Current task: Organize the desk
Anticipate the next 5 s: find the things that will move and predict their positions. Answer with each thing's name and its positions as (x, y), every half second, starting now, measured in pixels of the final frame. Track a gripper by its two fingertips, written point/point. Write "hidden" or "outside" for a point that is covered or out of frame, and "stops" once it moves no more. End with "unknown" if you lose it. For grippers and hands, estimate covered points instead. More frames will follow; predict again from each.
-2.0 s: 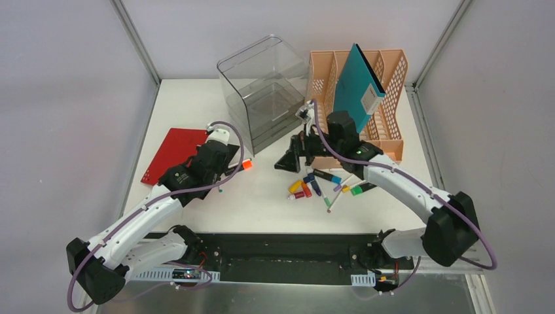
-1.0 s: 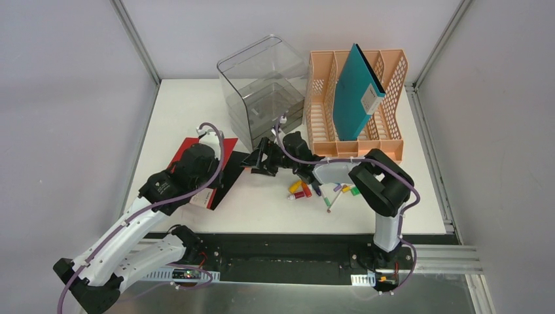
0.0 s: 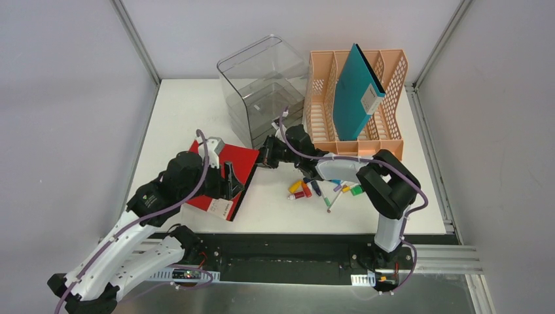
red folder: (219, 179) (220, 174) (234, 154) (275, 108) (307, 83) (317, 82) (318, 87) (320, 92) (319, 90) (306, 93) (296, 97)
robot's left gripper: (230, 182)/(243, 186) (232, 179)/(247, 191) (261, 168)/(262, 185) (273, 173)/(263, 192) (284, 154)/(286, 167) (298, 128)/(301, 134) (292, 127)/(293, 137) (289, 124)/(294, 128) (298, 111)/(298, 112) (290, 114)/(291, 116) (270, 117)/(274, 119)
robot's right gripper: (245, 162)/(245, 162) (248, 158)/(248, 158) (269, 139)/(269, 139) (322, 98)/(322, 98) (370, 82)/(370, 82) (374, 86)/(374, 86) (374, 88)/(374, 88) (372, 90)/(372, 90) (373, 90)/(373, 90) (371, 95)/(369, 95) (378, 112)/(385, 110)

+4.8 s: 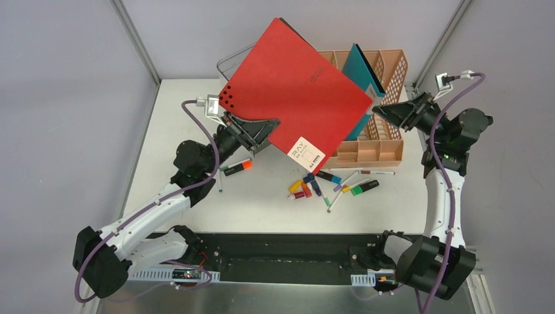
red folder: (297, 95) (294, 99) (317, 90) (320, 80) (331, 83) (332, 88) (329, 91) stops
robot's left gripper: (275, 117)/(278, 119) (282, 118)/(288, 120) (304, 105)/(312, 108) (314, 87)/(322, 89) (325, 90)/(332, 93) (323, 98)/(330, 100) (322, 96)/(329, 98) (322, 103)/(328, 105) (323, 111)/(342, 122) (319, 124)/(336, 143) (288, 158)/(302, 172)
robot's right gripper: (374, 107)/(378, 107) (379, 118)/(389, 115) (379, 119)/(390, 115) (379, 119)/(392, 115) (379, 119)/(393, 115) (380, 119)/(393, 115) (380, 119)/(393, 115) (380, 118)/(393, 114) (380, 119)/(393, 115) (376, 128)/(391, 121) (373, 133)/(387, 126)

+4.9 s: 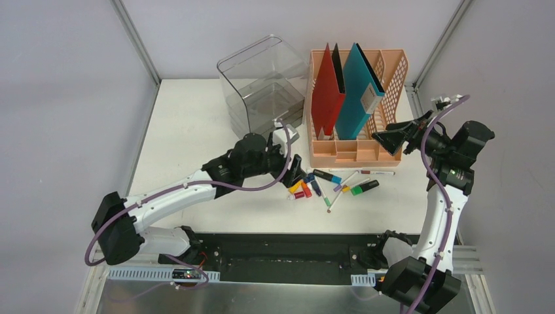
clear lidded drawer box: (264, 92) (264, 92) (263, 91) (261, 88) (258, 85) stops
robot's left gripper: (292, 158)/(306, 173) (269, 151)/(279, 154) (261, 143)/(268, 145) (247, 133)/(254, 132) (238, 127)/(248, 126) (249, 138)/(258, 137) (255, 124)/(261, 117) (261, 111)/(263, 109) (262, 108)/(262, 108) (255, 105)/(255, 105) (255, 114)/(257, 108)
robot's right gripper: (373, 133)/(387, 126) (373, 133)/(386, 126) (373, 133)/(386, 127) (373, 133)/(386, 127) (372, 134)/(384, 128) (371, 134)/(383, 128) (369, 135)/(381, 129) (367, 136)/(379, 129) (367, 136)/(379, 129) stops

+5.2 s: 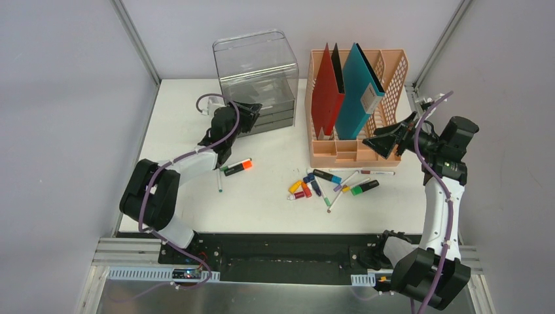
robot's left gripper: (258, 113)/(261, 105) (259, 114)/(262, 107) (260, 111)/(262, 105) (259, 106)/(259, 106) (255, 109)/(255, 109) (252, 109)/(252, 109) (249, 108)/(249, 108) (250, 109)/(250, 108) (250, 107)/(250, 107) (251, 113)/(255, 106) (246, 143)/(261, 148)
robot's right gripper: (364, 139)/(374, 131) (363, 140)/(374, 131) (363, 140)/(374, 131) (363, 140)/(373, 131) (360, 143)/(370, 133) (327, 144)/(334, 127) (288, 117)/(301, 110) (279, 103)/(292, 103) (278, 100)/(283, 100) stops

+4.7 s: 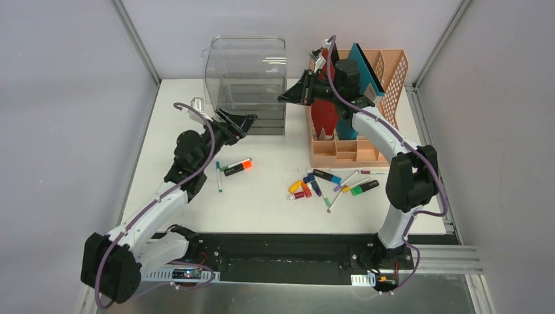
black highlighter with orange cap: (238, 168) hidden (238, 168) (238, 168) (238, 169) (238, 171) (240, 170) (242, 168) (243, 166) (238, 144) (238, 118)
robot's left gripper: (246, 121)/(256, 115) (244, 156)/(260, 161) (236, 165)/(255, 169) (237, 158)/(253, 167) (240, 161)/(246, 166) (242, 164)/(247, 168) (245, 167)/(249, 171) (245, 166)/(247, 168) (242, 154)/(245, 155) (230, 136)/(231, 135) (230, 114)/(230, 111)
robot's right gripper: (279, 98)/(280, 98) (284, 95)/(285, 95) (288, 94)/(289, 94) stops

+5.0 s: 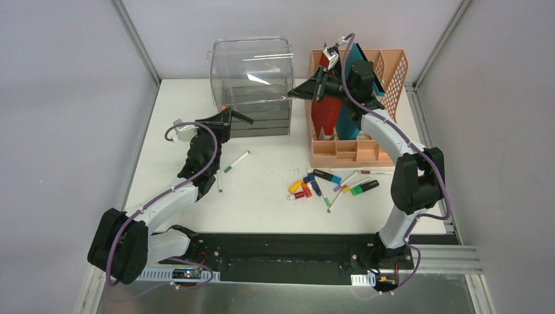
black highlighter with orange cap: (238, 115) (241, 112) (244, 105) (256, 137) (269, 175) (269, 175) (269, 175) (269, 175) (269, 175) (260, 167) (248, 154)
robot's left gripper: (229, 111)/(229, 109) (234, 110)/(233, 107) (236, 103)/(236, 100) (238, 104)/(235, 92) (236, 113)/(236, 101) (241, 136)/(254, 130) (257, 168)/(276, 174) (262, 169)/(278, 175) (265, 174)/(272, 178) (264, 175)/(269, 177) (251, 159)/(256, 159)

